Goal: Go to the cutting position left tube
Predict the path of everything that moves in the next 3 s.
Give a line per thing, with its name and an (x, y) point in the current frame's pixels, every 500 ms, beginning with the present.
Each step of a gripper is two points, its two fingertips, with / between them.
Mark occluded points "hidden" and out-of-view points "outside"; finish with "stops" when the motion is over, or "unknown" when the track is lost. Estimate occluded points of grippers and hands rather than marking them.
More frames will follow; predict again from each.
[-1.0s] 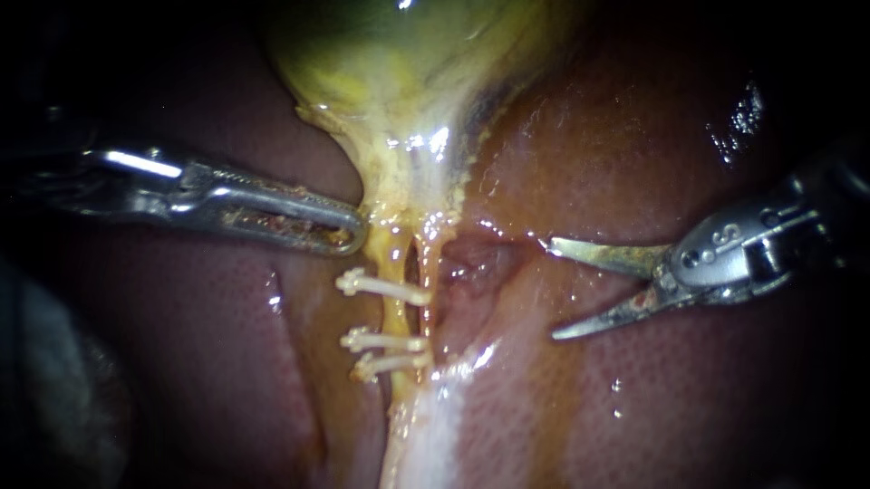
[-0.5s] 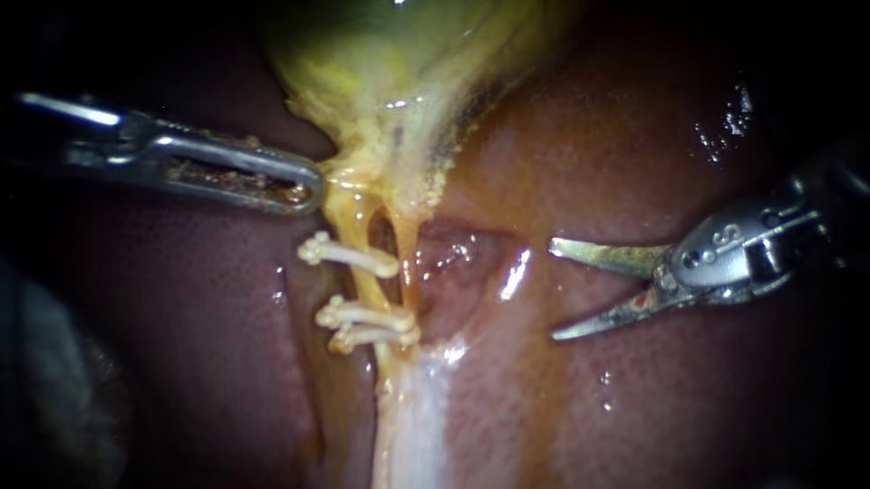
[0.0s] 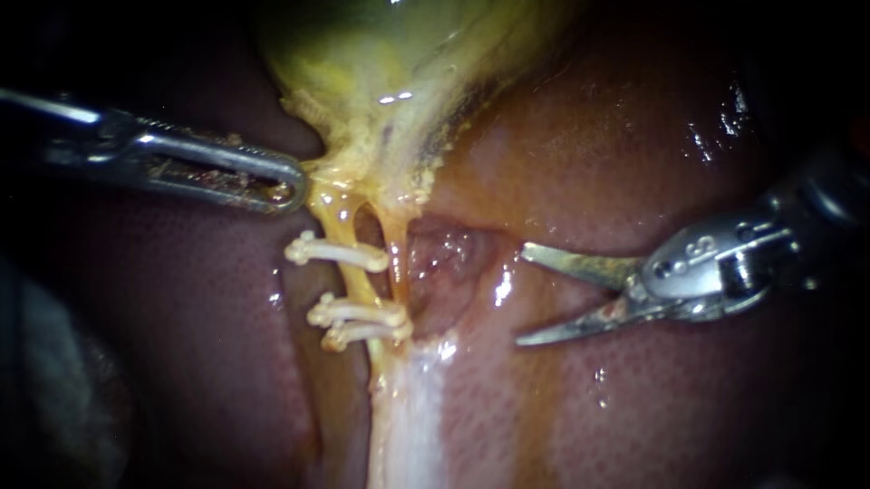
right gripper: (521, 249)/(515, 341) (430, 263)/(412, 355) (393, 268)/(380, 353) (380, 268)/(365, 350) (369, 268)/(349, 347) (321, 273)/(302, 344) (287, 276)/(265, 343)

